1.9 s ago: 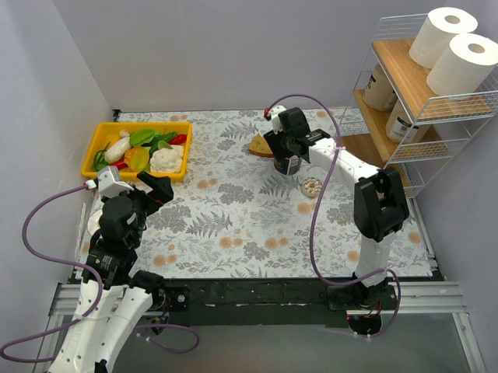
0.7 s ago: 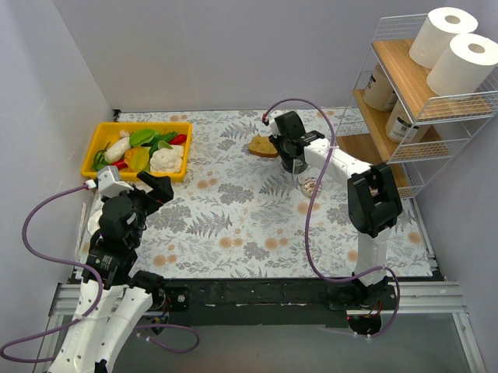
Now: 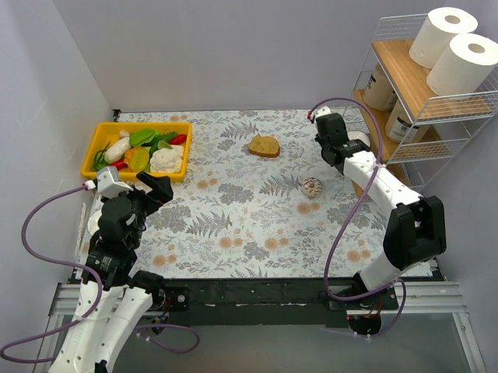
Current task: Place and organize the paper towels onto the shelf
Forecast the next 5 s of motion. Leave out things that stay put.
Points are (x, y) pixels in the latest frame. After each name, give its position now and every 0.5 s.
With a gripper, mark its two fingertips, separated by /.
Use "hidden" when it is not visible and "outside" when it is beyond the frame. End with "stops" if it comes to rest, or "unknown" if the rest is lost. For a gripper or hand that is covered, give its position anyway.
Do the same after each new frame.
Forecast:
black-wrapped paper roll: (352, 148) (359, 164) (366, 167) (372, 169) (374, 170) (379, 172) stops
black-wrapped paper roll: (107, 226) (107, 226) (107, 226) (107, 226) (107, 226) (107, 226) (107, 227) (111, 231) (111, 231) (113, 232) (143, 216)
robot's left gripper: (143, 190)/(167, 176) (143, 190)/(167, 176) (143, 191)/(167, 177) (143, 191)/(167, 177) (143, 191)/(167, 177) (140, 193)/(163, 176) (126, 205)/(146, 180) (100, 207)/(116, 182) (104, 224)/(117, 200) (106, 234)/(114, 217) (136, 211)/(144, 202)
robot's right gripper: (339, 151)/(346, 147) (349, 166)/(356, 163) (356, 167)/(366, 162) (350, 164)/(356, 160) (356, 169)/(362, 165) (343, 164)/(350, 160) (285, 163)/(310, 149) (283, 173)/(306, 161) (279, 176)/(301, 164) stops

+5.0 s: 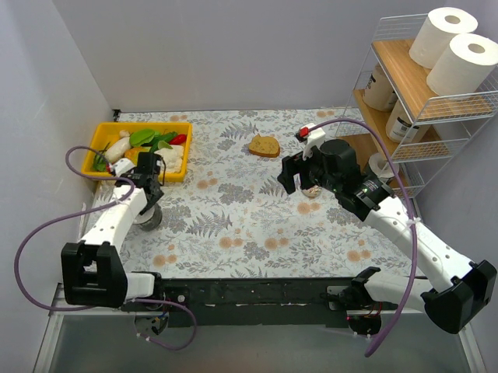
black-wrapped paper roll: (145, 214) (201, 211) (247, 209) (257, 204) (258, 203) (258, 203) (258, 202) (271, 185) (314, 138) (338, 139) (346, 141)
robot's left gripper: (141, 208)/(149, 201) (230, 203)/(241, 202) (256, 204)/(270, 206) (257, 186)/(286, 186) (185, 179)/(213, 170) (163, 188)/(192, 179) (154, 184)/(183, 172) stops
robot's right gripper: (279, 176)/(300, 165) (292, 171)/(317, 160) (320, 160)/(351, 155) (310, 163)/(336, 155) (269, 182)/(286, 175) (238, 204)/(252, 194) (241, 209)/(253, 199) (252, 197)/(257, 189) (313, 143)/(320, 136) (330, 148)/(337, 141) (338, 150)/(344, 144)

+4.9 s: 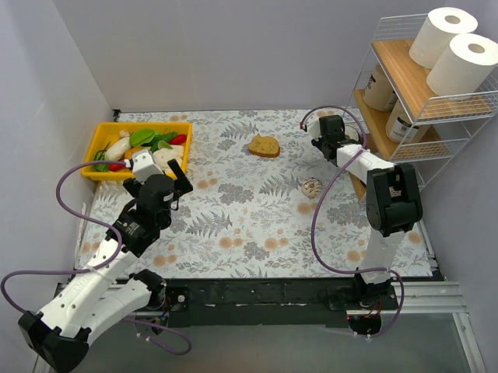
black-wrapped paper roll: (345, 141) (350, 141) (355, 142) (357, 144) (357, 144) (362, 144) stops
robot's left gripper: (152, 185)/(181, 173) (151, 185)/(180, 172) (150, 184)/(178, 171) (151, 185)/(180, 172) (153, 185)/(181, 173) (154, 186)/(183, 174) (170, 182)/(199, 175) (189, 179)/(215, 180) (205, 166)/(228, 170) (204, 164)/(225, 167) (199, 164)/(220, 167)
robot's right gripper: (337, 150)/(343, 144) (344, 146)/(354, 136) (339, 144)/(348, 134) (340, 141)/(350, 127) (335, 149)/(340, 142) (337, 151)/(343, 145) (283, 152)/(302, 139) (284, 191)/(307, 181) (289, 184)/(311, 175) (292, 175)/(315, 167) (291, 171)/(314, 164)

